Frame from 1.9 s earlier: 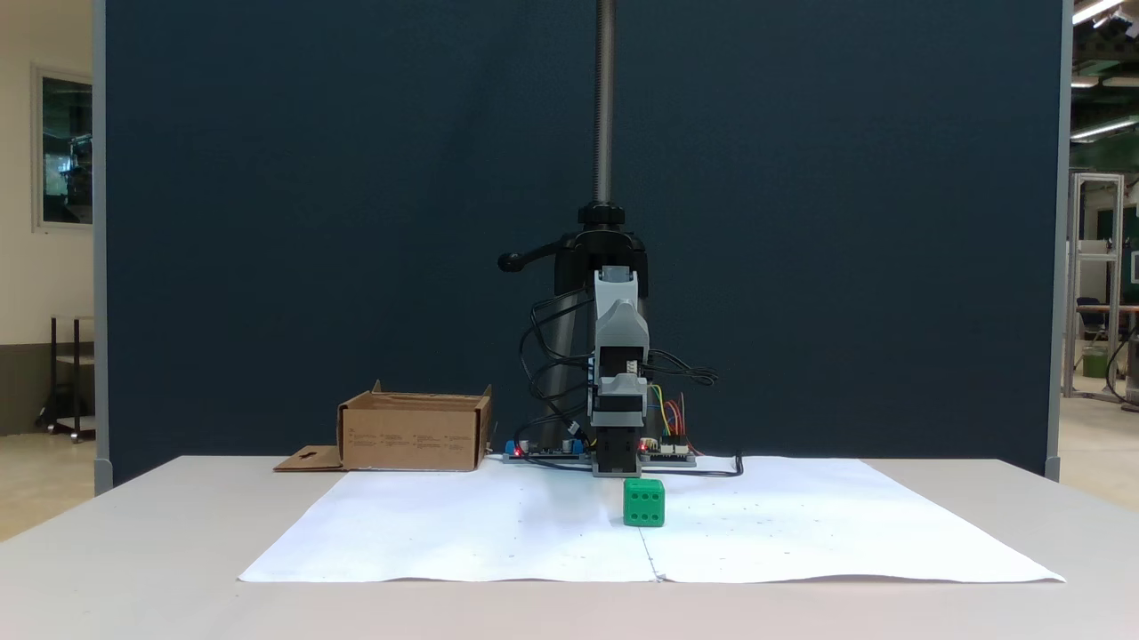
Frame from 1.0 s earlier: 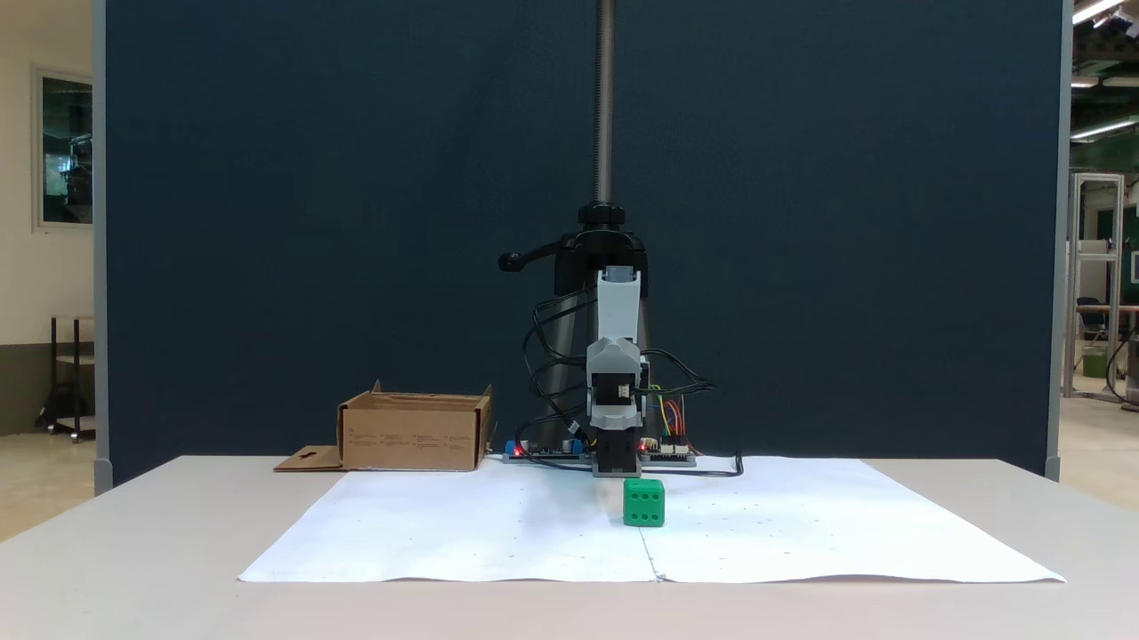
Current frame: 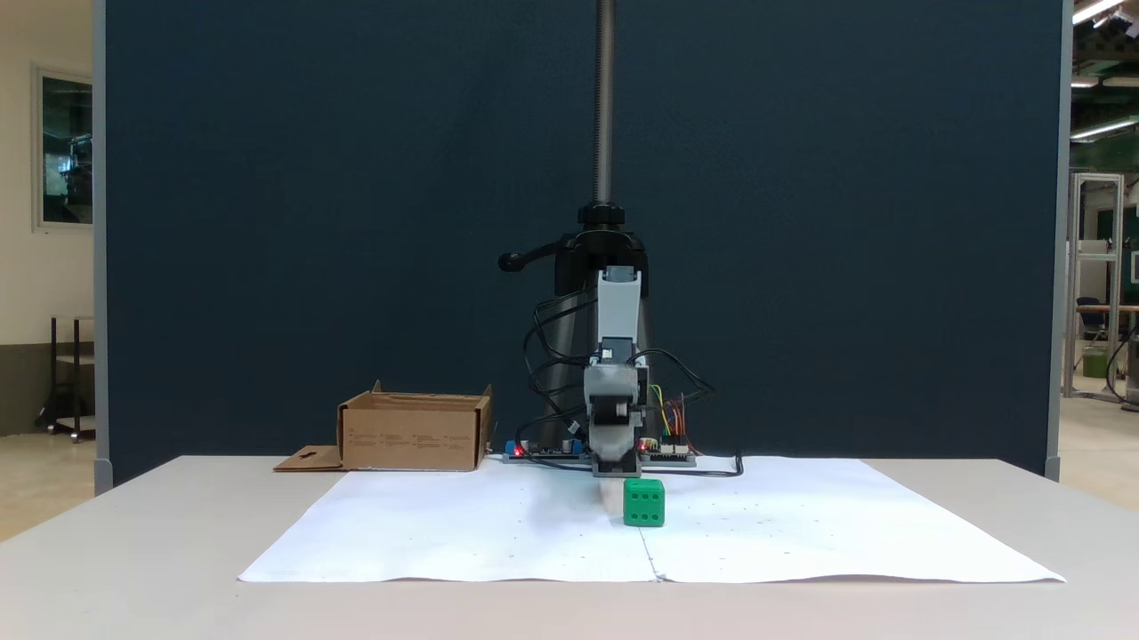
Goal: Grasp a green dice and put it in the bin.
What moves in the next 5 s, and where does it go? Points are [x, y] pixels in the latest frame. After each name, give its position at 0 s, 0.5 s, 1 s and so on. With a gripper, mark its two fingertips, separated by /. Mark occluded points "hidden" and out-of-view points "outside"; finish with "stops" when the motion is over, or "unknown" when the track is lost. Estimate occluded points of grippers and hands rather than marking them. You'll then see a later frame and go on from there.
gripper: [614, 363]/[618, 419] [609, 368]/[614, 414] [637, 361]/[641, 393] [664, 407]/[663, 424] [659, 410]/[664, 424] [685, 414]/[680, 420] [689, 453]/[682, 449] [686, 471]/[683, 471] [661, 496]/[665, 488] [656, 513]/[661, 504] [661, 527]/[662, 514]

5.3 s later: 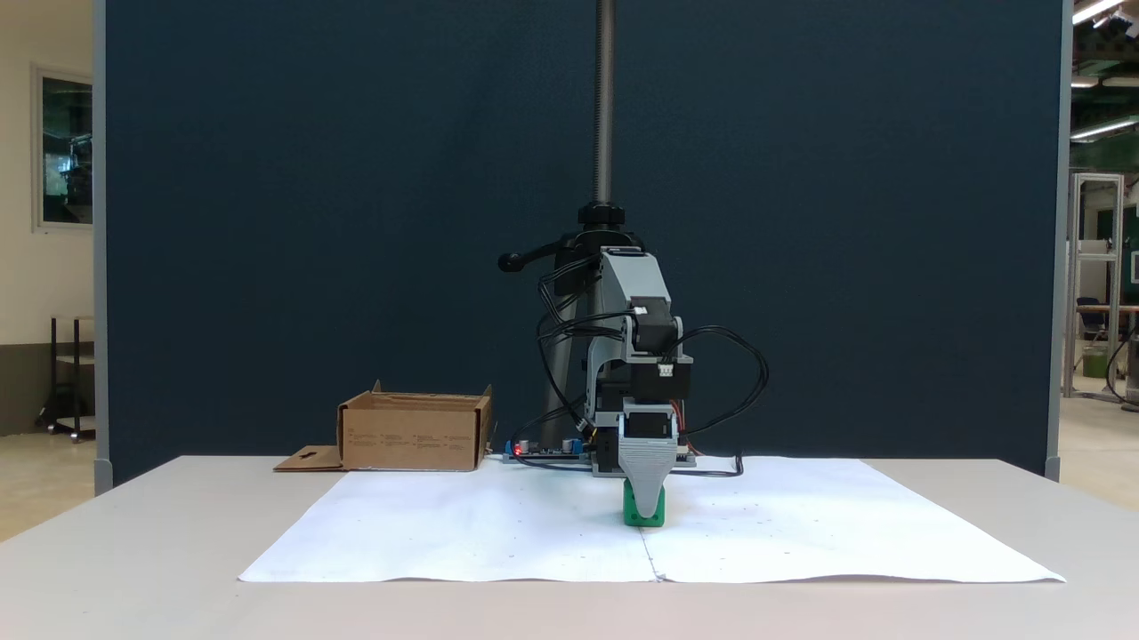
green dice: [644, 503] [644, 503] [641, 502] [637, 502] [593, 464] [492, 399] [432, 353] [419, 338] [420, 379] [420, 393] hidden
gripper: [663, 527]/[662, 514] [662, 527]/[661, 515] [657, 530]/[657, 521] [652, 529]/[653, 523] [610, 499]/[618, 499] [449, 371]/[471, 389] [376, 310]/[392, 329] [391, 316]/[405, 333] [389, 369]/[408, 381] [381, 371]/[412, 391] [373, 352]/[405, 375]

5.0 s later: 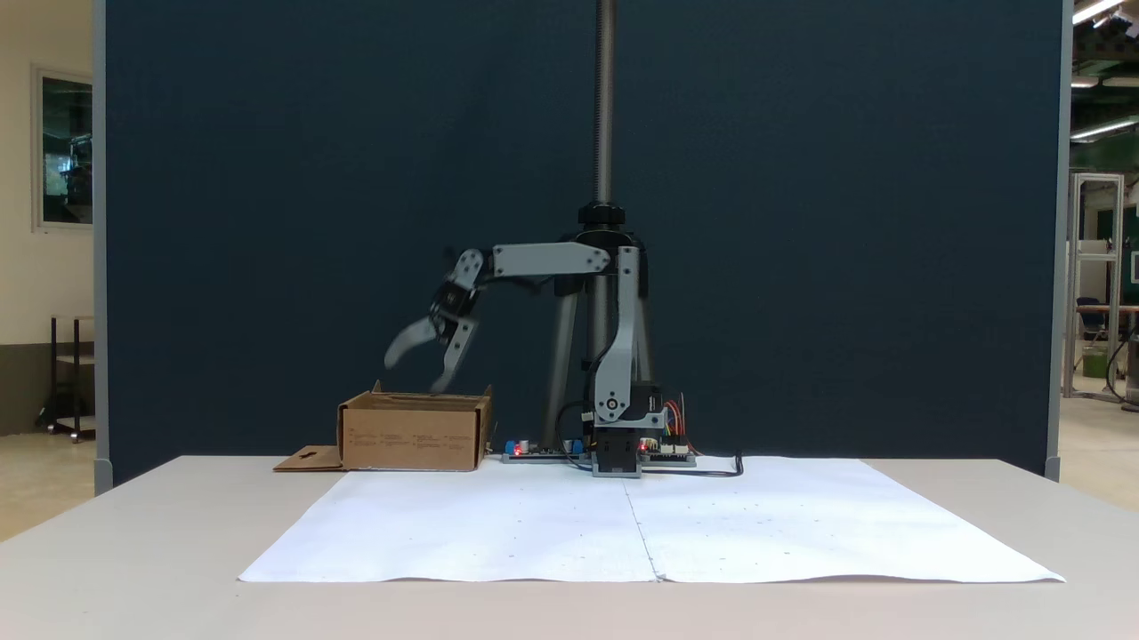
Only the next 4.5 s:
gripper: [373, 352]/[405, 375] [386, 197]/[413, 248] [568, 206]/[586, 264] [641, 418]/[639, 449] [642, 387]/[638, 435] [640, 370]/[638, 425] [636, 328]/[635, 386] stops

